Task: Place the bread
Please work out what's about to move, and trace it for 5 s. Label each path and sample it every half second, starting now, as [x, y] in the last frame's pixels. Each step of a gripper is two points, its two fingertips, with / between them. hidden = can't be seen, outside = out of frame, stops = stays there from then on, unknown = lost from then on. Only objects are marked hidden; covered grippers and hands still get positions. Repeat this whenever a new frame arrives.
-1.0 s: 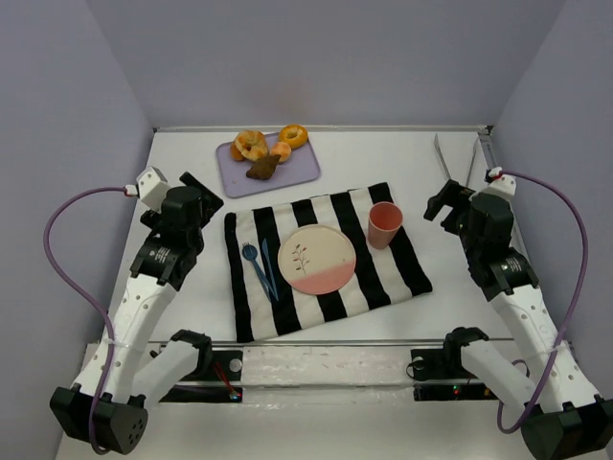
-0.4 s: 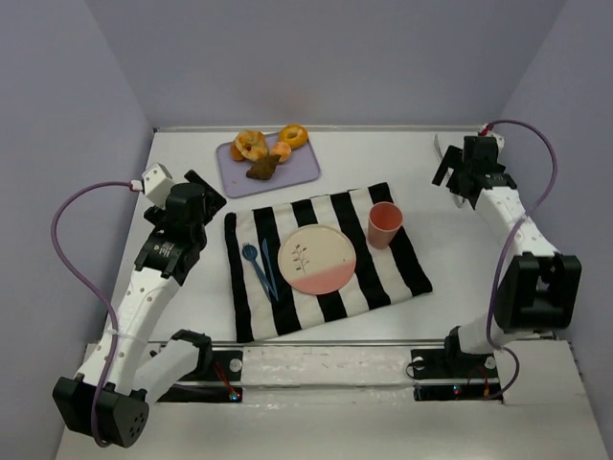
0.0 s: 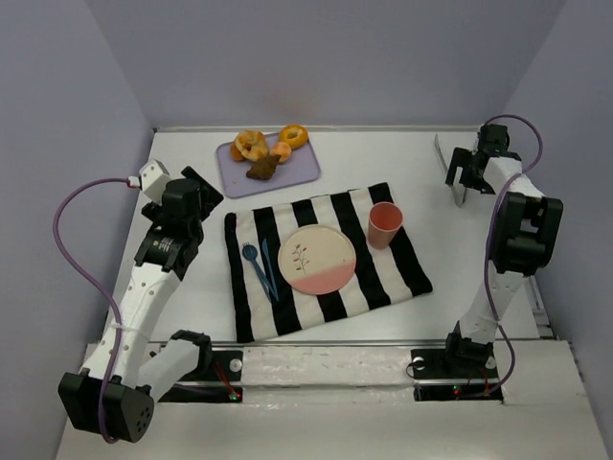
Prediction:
metal tongs: [457, 167] [457, 167] [459, 166] [460, 156] [353, 167] [302, 185] [280, 178] [287, 183] [310, 197] [338, 260] [345, 258]
brown croissant: [263, 168] [263, 168] [263, 168] [263, 168] [263, 168] [263, 168] [263, 168] [266, 174] [282, 181] [305, 251] [312, 262]
robot's left gripper: [182, 211]/[208, 188] [175, 211]/[200, 187] [173, 211]/[197, 187] [186, 211]/[209, 187] [188, 213]/[210, 189] [188, 215]/[211, 191] [190, 217]/[213, 194] [192, 216]/[214, 193] [196, 221]/[219, 198] stops
robot's right gripper: [451, 184]/[480, 191] [446, 189]/[473, 193] [449, 174]/[465, 177] [454, 161]/[462, 162] [352, 165]/[363, 163] [295, 196]/[313, 197] [275, 182]/[293, 184] [281, 184]/[288, 185] [308, 202]/[315, 202] [336, 269]/[345, 269] [342, 270]/[357, 268]

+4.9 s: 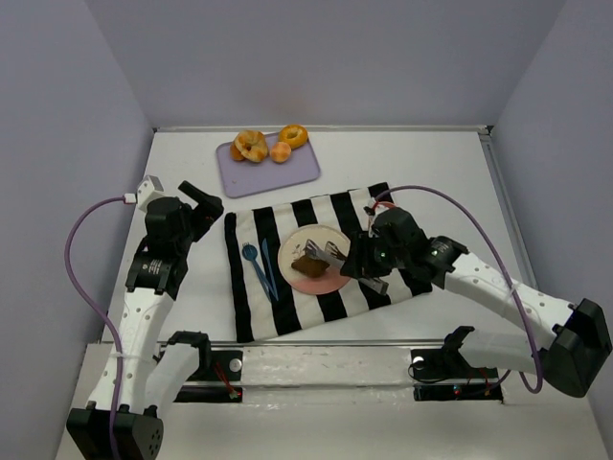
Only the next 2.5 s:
metal tongs: [344, 264] [351, 233] [404, 152] [457, 161] [451, 177] [451, 177]
robot's left gripper: [195, 221]/[218, 199] [193, 222]/[215, 199] [190, 222]/[213, 199] [184, 221]/[206, 196] [177, 215]/[199, 190] [177, 215]/[200, 189]
robot's right gripper: [340, 273]/[355, 271] [349, 240]/[367, 238] [395, 158]/[410, 160] [451, 163]/[464, 168] [438, 179]/[464, 190] [485, 141]/[518, 158]

